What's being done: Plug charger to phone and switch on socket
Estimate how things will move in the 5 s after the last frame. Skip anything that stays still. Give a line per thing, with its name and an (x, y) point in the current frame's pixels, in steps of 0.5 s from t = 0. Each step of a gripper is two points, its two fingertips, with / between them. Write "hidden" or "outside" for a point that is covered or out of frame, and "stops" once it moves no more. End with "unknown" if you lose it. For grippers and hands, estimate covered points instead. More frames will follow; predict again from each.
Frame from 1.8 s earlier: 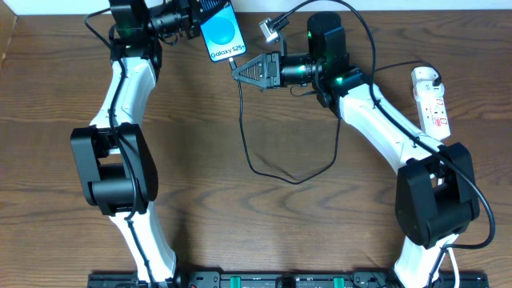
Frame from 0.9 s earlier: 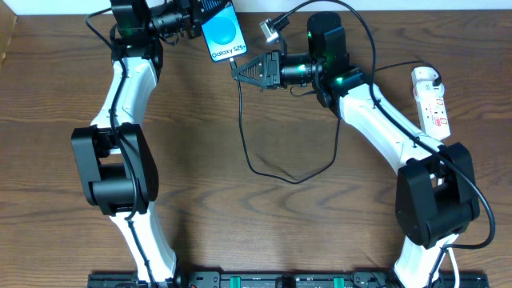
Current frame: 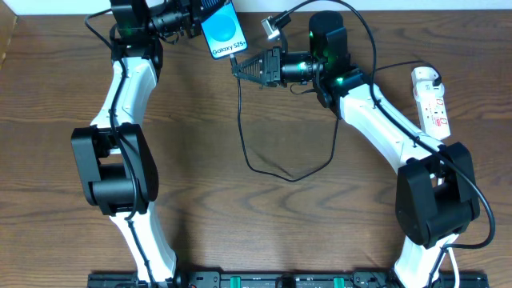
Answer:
robot's right gripper: (234, 72)/(234, 72) (234, 70)/(234, 70) (239, 62)/(239, 62) (239, 64)/(239, 64) (236, 72)/(236, 72) stops

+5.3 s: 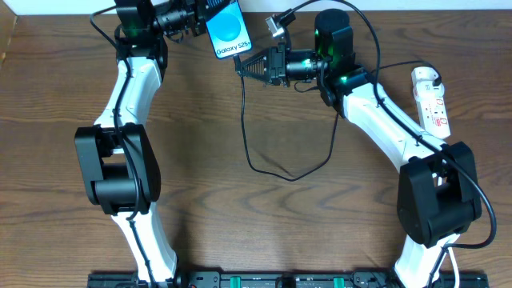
blue-screen smartphone: (226, 23) (226, 23) (230, 45) (231, 85) (233, 104) (234, 115) (235, 122) (235, 123) (234, 123) (231, 121) (226, 118)
black charging cable: (336, 125) (336, 125) (337, 131) (341, 140) (344, 145) stops
robot's left gripper: outside outside (240, 15)/(240, 15) (241, 71)/(241, 71) (242, 97)/(242, 96) (242, 106)/(243, 105) (245, 115)/(248, 114) (244, 115)/(251, 112) (242, 115)/(252, 111) (239, 113)/(255, 107) (231, 110)/(254, 103)
robot's right gripper: (237, 70)/(237, 70) (237, 69)/(238, 70) (250, 73)/(256, 77) (284, 95)/(297, 100) (282, 101)/(298, 103) (278, 105)/(295, 106) stops

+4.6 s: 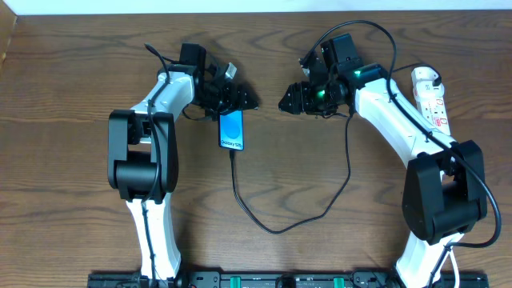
blue-screen smartphone: (230, 121) (224, 117) (221, 118) (218, 120) (220, 119) (219, 117) (217, 117) (225, 118) (231, 118) stops
robot's left gripper: (238, 113)/(256, 106) (229, 109)/(253, 103) (223, 109)/(248, 103) (221, 112)/(247, 106) (238, 112)/(257, 105) (217, 109)/(241, 103) (207, 111)/(232, 106) (212, 111)/(235, 105) (210, 108)/(234, 102) (186, 62)/(217, 58) (186, 64)/(217, 60)
robot's right gripper: (280, 105)/(298, 106) (281, 106)/(299, 107) (281, 107)/(300, 108) (282, 107)/(300, 108) (282, 107)/(300, 108) (282, 107)/(301, 108) (282, 107)/(301, 108) (282, 107)/(301, 108) (285, 106)/(303, 106) (348, 80)/(351, 80) (456, 82)/(456, 82)

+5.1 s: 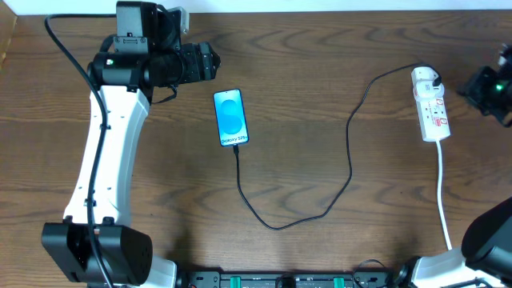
robot's right gripper: (467, 86)/(467, 86) (467, 92)/(467, 92) (454, 93)/(454, 93) (446, 94)/(446, 94) (445, 93)/(445, 93) (443, 94)/(443, 94) (442, 95)/(442, 95) (440, 99)/(440, 99) (481, 108)/(481, 108) (471, 71)/(474, 73) (381, 97)/(423, 97)

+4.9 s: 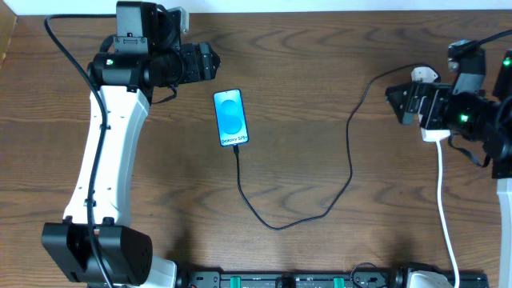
robot's left gripper: (186, 64)/(217, 60) (186, 64)/(217, 60) (186, 64)/(217, 60) (186, 64)/(217, 60) (186, 64)/(217, 60) (186, 64)/(217, 60) (186, 64)/(217, 60) (174, 48)/(208, 52) (170, 88)/(207, 101) (167, 141)/(203, 152) (172, 159)/(206, 168)
robot's right gripper: (384, 93)/(425, 94) (387, 97)/(430, 99) (387, 92)/(437, 87) (383, 150)/(429, 147) (379, 160)/(423, 158) stops

